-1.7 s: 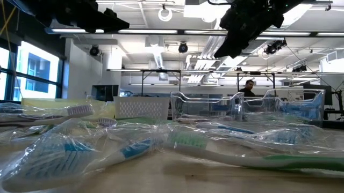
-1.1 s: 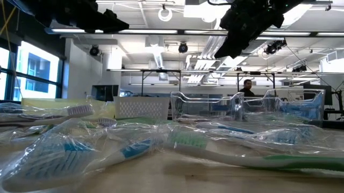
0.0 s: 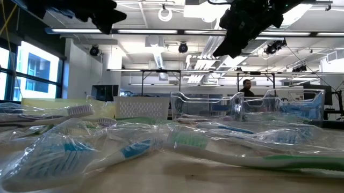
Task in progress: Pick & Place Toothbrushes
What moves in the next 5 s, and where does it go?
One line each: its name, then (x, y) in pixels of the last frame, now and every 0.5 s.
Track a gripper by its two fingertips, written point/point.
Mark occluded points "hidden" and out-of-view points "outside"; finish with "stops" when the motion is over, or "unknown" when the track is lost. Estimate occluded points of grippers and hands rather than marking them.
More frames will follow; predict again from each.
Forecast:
wrapped dark purple toothbrush: (43, 123) (43, 123) (43, 123) (43, 123) (44, 124) (45, 125) (46, 125) (47, 125) (50, 121) (72, 103) (113, 73)
wrapped white toothbrush with purple bristles: (37, 117) (37, 117) (37, 117) (37, 117) (43, 120) (45, 120) (47, 121) (48, 121) (38, 114) (22, 102) (13, 137)
robot's left gripper: (126, 17)/(116, 6) (89, 62)/(84, 45) (29, 95)/(38, 81) (28, 115)/(41, 105) (41, 127)/(56, 120) (49, 125)/(62, 117) (55, 125)/(68, 117) (57, 132)/(71, 125) (64, 126)/(66, 125) (90, 97)/(90, 96) (134, 62)/(134, 61)

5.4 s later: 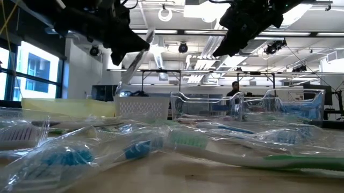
wrapped dark purple toothbrush: (135, 62) (147, 51) (155, 31) (156, 30) (156, 30) (158, 29) (160, 28) (162, 28) (162, 27) (163, 28) (170, 31)
robot's left gripper: (148, 49)/(148, 48) (155, 35)/(155, 35) (160, 16)/(160, 16) (161, 15)/(161, 14) (161, 14)/(161, 14) (161, 14)/(161, 14) (167, 8)/(167, 8) (167, 8)/(167, 8) (167, 9)/(166, 8) (167, 11)/(166, 6) (163, 14)/(162, 9)
robot's right gripper: (213, 55)/(213, 55) (208, 50)/(208, 50) (198, 30)/(198, 30) (177, 32)/(177, 34) (164, 29)/(163, 35) (158, 25)/(158, 32) (158, 26)/(158, 33) (158, 30)/(158, 32) (158, 31)/(158, 32) (158, 31)/(159, 32) (167, 39)/(167, 39)

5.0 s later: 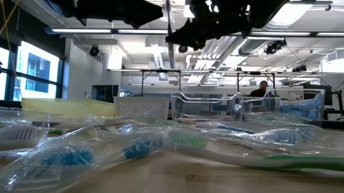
wrapped dark purple toothbrush: (170, 31) (186, 56) (205, 75) (209, 86) (210, 98) (207, 115) (206, 116) stops
robot's left gripper: (163, 14)/(162, 9) (159, 18)/(157, 12) (156, 17)/(154, 12) (156, 19)/(154, 14) (156, 19)/(154, 14) (156, 19)/(154, 14) (156, 19)/(154, 15) (155, 23)/(152, 19) (153, 33)/(152, 30) (155, 23)/(154, 23) (152, 25)/(152, 25)
robot's right gripper: (167, 39)/(167, 39) (185, 63)/(185, 63) (204, 80)/(204, 80) (208, 91)/(208, 91) (210, 103)/(211, 102) (210, 110)/(210, 109) (205, 89)/(205, 88) (205, 70)/(205, 70) (206, 76)/(206, 76) (204, 68)/(204, 68) (205, 63)/(205, 63)

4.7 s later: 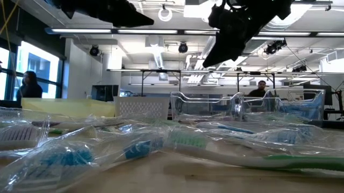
wrapped blue toothbrush: (249, 131) (249, 131) (249, 131) (249, 131) (249, 131) (249, 131) (249, 131) (249, 131) (250, 132) (257, 132) (254, 116)
robot's left gripper: (153, 23)/(153, 23) (149, 33)/(149, 33) (146, 41)/(146, 41) (145, 43)/(145, 43) (145, 42)/(145, 42) (145, 43)/(145, 43) (142, 50)/(142, 50) (141, 51)/(141, 51) stops
robot's right gripper: (204, 66)/(204, 66) (206, 63)/(206, 63) (215, 62)/(215, 62) (232, 55)/(233, 55) (250, 75)/(250, 75) (266, 91)/(266, 91) (255, 87)/(258, 90) (256, 106)/(262, 109) (262, 145)/(267, 143) (271, 145)/(271, 145) (279, 113)/(279, 113)

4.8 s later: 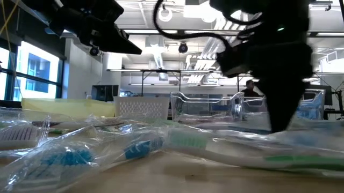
wrapped blue toothbrush: (266, 131) (237, 93) (209, 55) (181, 40) (171, 24) (170, 21) stops
robot's left gripper: (141, 53)/(141, 53) (142, 54)/(142, 54) (142, 55)/(142, 55) (141, 50)/(141, 50) (150, 20)/(150, 20) (152, 12)/(151, 6) (155, 12)/(156, 5) (168, 8)/(169, 1) (169, 8)/(169, 4) stops
robot's right gripper: (281, 136)/(281, 136) (259, 79)/(260, 79) (216, 61)/(216, 61) (185, 46)/(185, 46) (176, 34)/(176, 34) (174, 31)/(174, 31) (173, 29)/(173, 29) (174, 31)/(174, 31) (174, 30)/(174, 30) (174, 30)/(174, 30) (176, 32)/(176, 33)

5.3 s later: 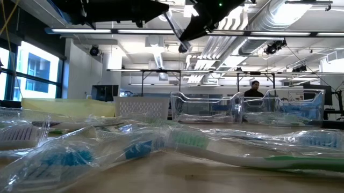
wrapped blue toothbrush: (170, 21) (154, 46) (148, 61) (143, 75) (142, 86) (146, 89) hidden hidden hidden hidden hidden
robot's left gripper: (169, 8)/(169, 7) (157, 39)/(158, 38) (147, 57)/(147, 57) (149, 79)/(149, 79) (144, 87)/(145, 87) (150, 91)/(152, 90) (149, 89)/(152, 89) (156, 86)/(157, 86) (160, 72)/(160, 74) (143, 57)/(142, 58) (132, 43)/(129, 45)
robot's right gripper: (182, 40)/(185, 41) (207, 38)/(208, 39) (209, 39)/(210, 41) (209, 40)/(210, 42) (209, 45)/(210, 47) (209, 45)/(210, 47) (209, 45)/(210, 47) (209, 45)/(210, 47) (207, 44)/(210, 47) (204, 40)/(208, 45) (192, 20)/(196, 27)

